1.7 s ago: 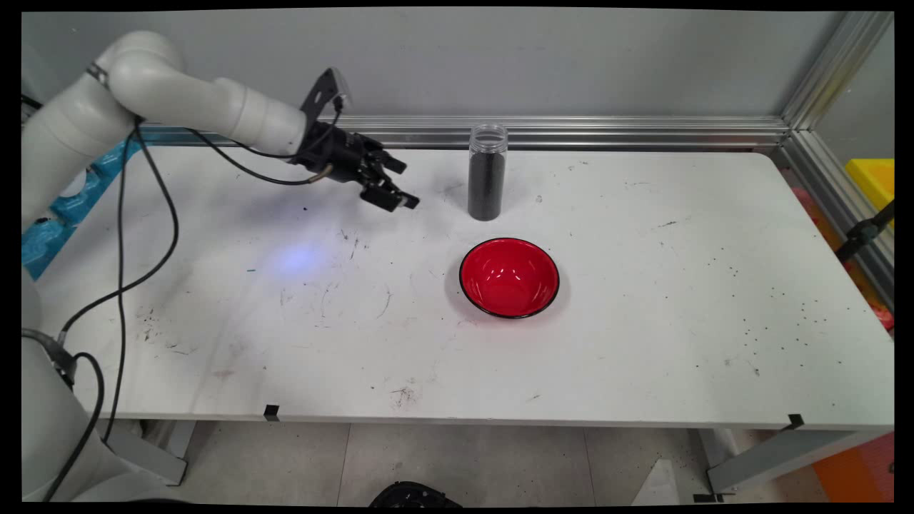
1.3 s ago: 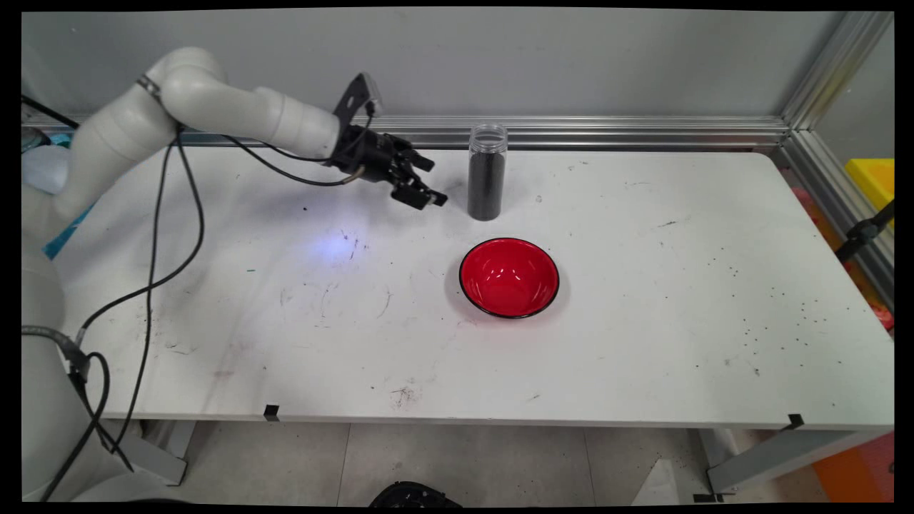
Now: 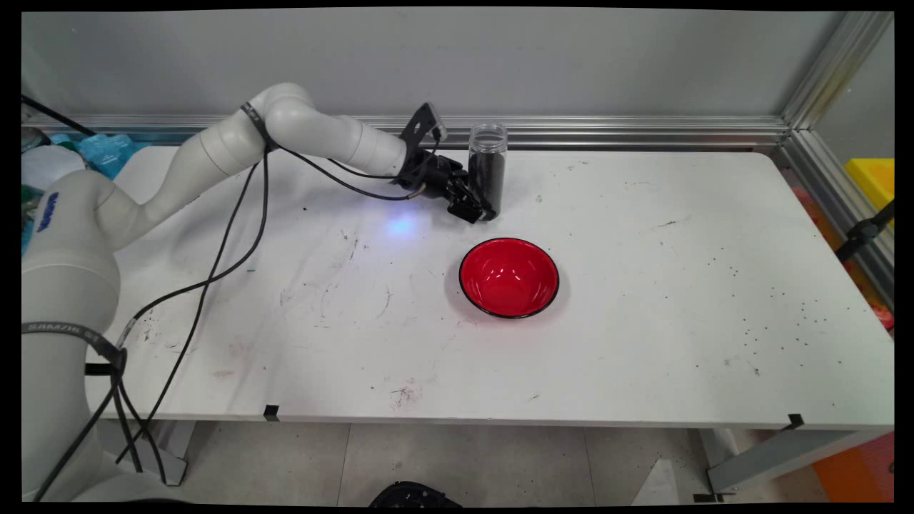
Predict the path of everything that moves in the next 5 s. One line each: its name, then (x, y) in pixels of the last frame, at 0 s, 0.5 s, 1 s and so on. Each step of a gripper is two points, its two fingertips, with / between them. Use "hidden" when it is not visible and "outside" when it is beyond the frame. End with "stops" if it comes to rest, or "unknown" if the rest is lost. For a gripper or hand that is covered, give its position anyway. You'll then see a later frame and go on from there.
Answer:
clear bottle with dark granules: (487, 173) (489, 170) (484, 166) (477, 146) (475, 126) (477, 122) (483, 133) (491, 153) (498, 170) (498, 184) (499, 190)
black two-finger gripper: (494, 216)/(483, 178) (499, 213)/(489, 182) (494, 210)/(485, 180) (487, 194)/(479, 163) (485, 176)/(478, 144) (486, 172)/(480, 135) (488, 174)/(486, 132) (494, 179)/(496, 136) (497, 183)/(504, 143) (489, 182)/(510, 154) (488, 179)/(513, 156)

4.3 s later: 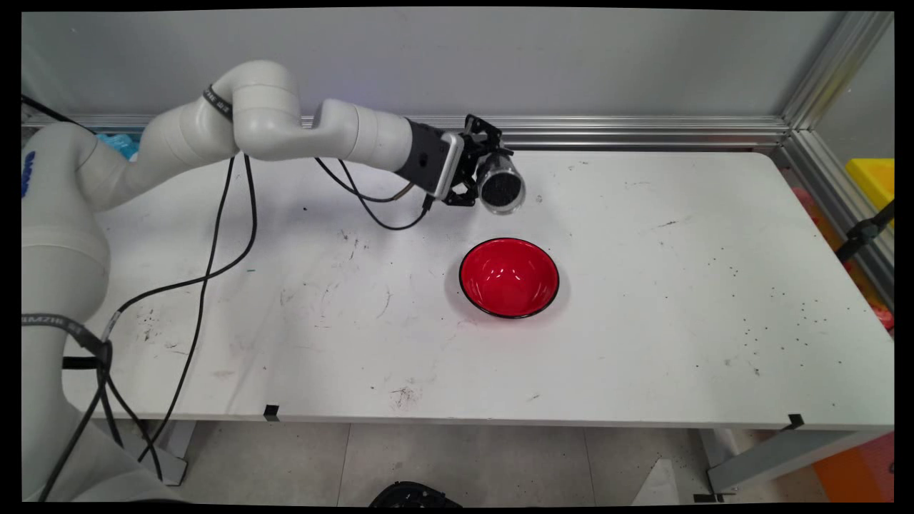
clear bottle with dark granules: (498, 180) (498, 189) (501, 191) (503, 192) (505, 194) (509, 195) (514, 196) (516, 196) (516, 196) (516, 193) (519, 189)
black two-finger gripper: (491, 183)/(510, 151) (487, 180)/(511, 157) (490, 178)/(515, 154) (494, 175)/(519, 151) (497, 174)/(524, 150) (502, 174)/(529, 149) (509, 173)/(536, 147) (513, 173)/(541, 146) (515, 173)/(543, 146) (517, 170)/(544, 142) (520, 165)/(547, 137)

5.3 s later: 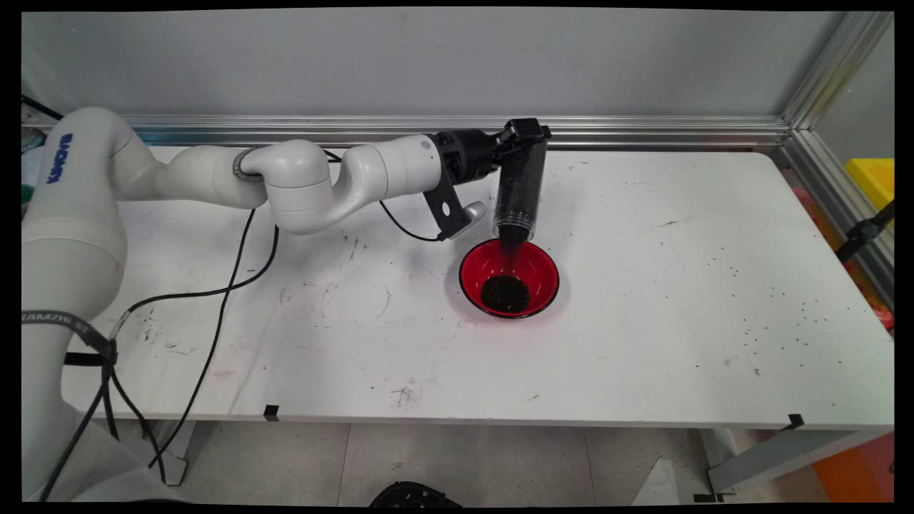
clear bottle with dark granules: (521, 186) (523, 182) (523, 183) (522, 184) (518, 183) (514, 173) (509, 155) (503, 140) (499, 135) (494, 141) (491, 152)
black two-finger gripper: (523, 161)/(548, 133) (525, 157)/(552, 129) (524, 158)/(551, 131) (521, 161)/(546, 133) (514, 163)/(538, 136) (505, 166)/(525, 136) (504, 172)/(513, 133) (499, 175)/(501, 136) (499, 181)/(495, 143) (500, 189)/(492, 156) (501, 199)/(491, 168)

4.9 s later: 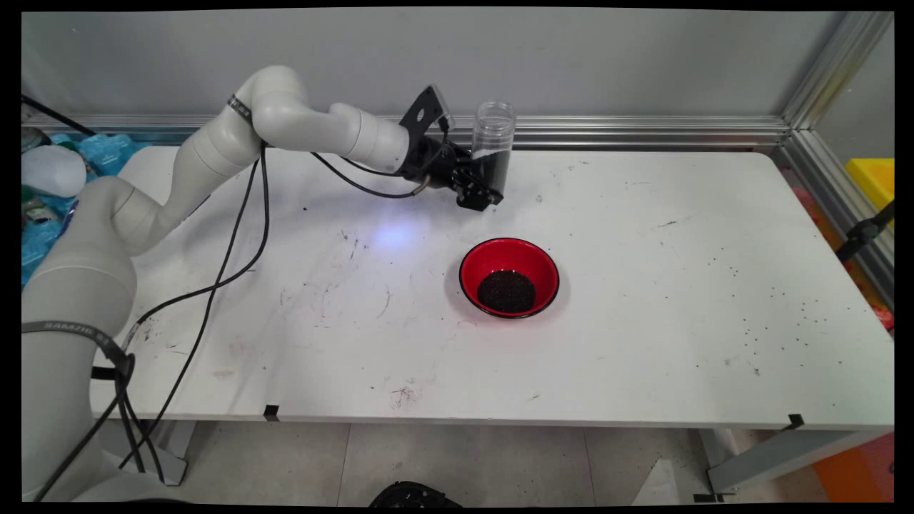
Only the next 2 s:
clear bottle with dark granules: (491, 151) (492, 158) (493, 165) (494, 174) (495, 178)
black two-finger gripper: (501, 198)/(491, 167) (502, 204)/(492, 172) (505, 209)/(493, 178) (506, 217)/(496, 185) (507, 223)/(497, 192)

